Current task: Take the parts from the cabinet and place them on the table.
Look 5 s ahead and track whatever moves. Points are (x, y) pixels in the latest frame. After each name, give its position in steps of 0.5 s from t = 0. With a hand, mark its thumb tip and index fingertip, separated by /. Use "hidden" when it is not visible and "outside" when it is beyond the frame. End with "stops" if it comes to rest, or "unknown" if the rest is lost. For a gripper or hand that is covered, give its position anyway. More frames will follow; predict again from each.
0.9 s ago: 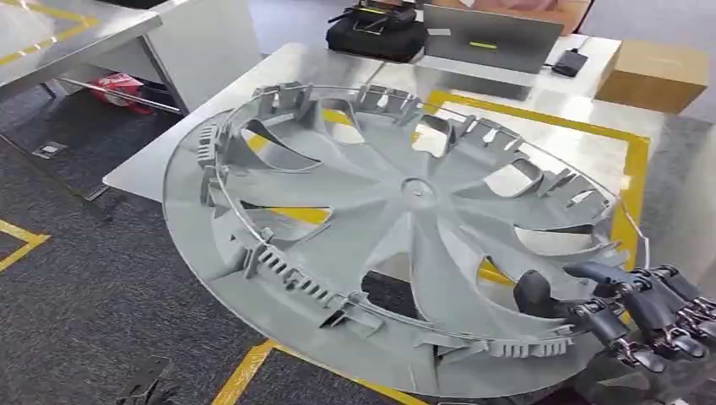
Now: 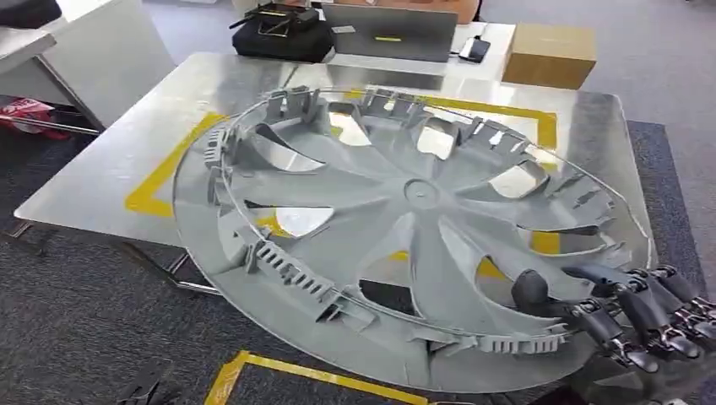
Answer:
gray plastic wheel cover: (409, 234) (412, 235) (408, 234) (409, 232) (427, 229) (492, 213) (558, 198) (612, 185) (607, 178) (538, 160) (492, 163)
white curved plastic cover: (312, 190) (308, 190) (300, 191) (305, 189) (304, 189) (302, 189) stops
right five-fingered robot hand: (530, 279)/(564, 270) (533, 281)/(567, 271) (531, 277)/(564, 268) (530, 276)/(562, 268) (536, 269)/(566, 259) (571, 246)/(597, 232) (605, 222)/(628, 205) (635, 203)/(656, 182) (630, 196)/(652, 174) (573, 182)/(591, 160) (536, 181)/(549, 160)

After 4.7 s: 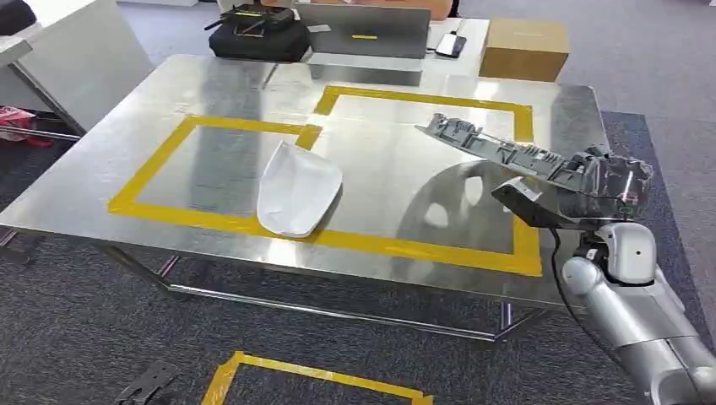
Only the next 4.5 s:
gray plastic wheel cover: (517, 157) (475, 167) (445, 174) (429, 154) (406, 137) (439, 130) (587, 199) (604, 204) (613, 203) (613, 204)
right five-fingered robot hand: (555, 179)/(574, 157) (523, 182)/(532, 162) (503, 184)/(509, 153) (496, 168)/(511, 135) (478, 135)/(492, 114) (474, 101)/(499, 67) (520, 102)/(548, 45) (502, 114)/(524, 63) (445, 98)/(477, 54) (454, 90)/(490, 44)

